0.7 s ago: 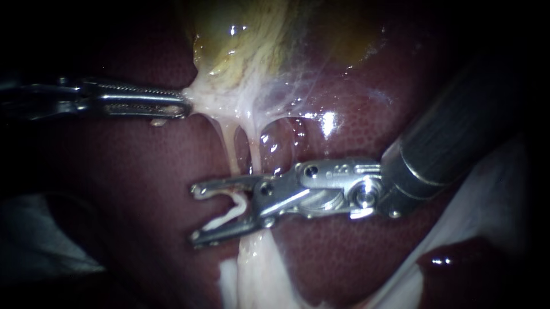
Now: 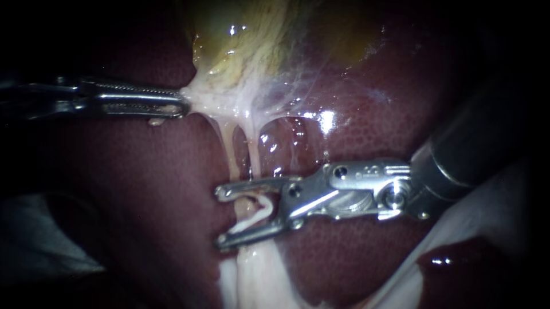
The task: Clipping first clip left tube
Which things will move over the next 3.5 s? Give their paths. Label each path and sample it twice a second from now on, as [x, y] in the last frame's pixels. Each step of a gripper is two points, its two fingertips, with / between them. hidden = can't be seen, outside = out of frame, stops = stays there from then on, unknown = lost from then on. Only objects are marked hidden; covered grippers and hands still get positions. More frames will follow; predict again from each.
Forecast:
white surgical clip: [248, 211] [255, 204] [262, 197] [255, 204] [235, 217] [226, 225] [224, 229] [220, 227]
tan tissue duct: [235, 167] [233, 167] [231, 168] [229, 170] [227, 171] stops
right gripper: [217, 193]/[217, 245] [227, 186]/[225, 233] [237, 179]/[233, 222] [230, 188]/[229, 230] [205, 202]/[207, 244] [194, 212]/[198, 252] [191, 220]/[195, 251] [187, 226]/[189, 238]

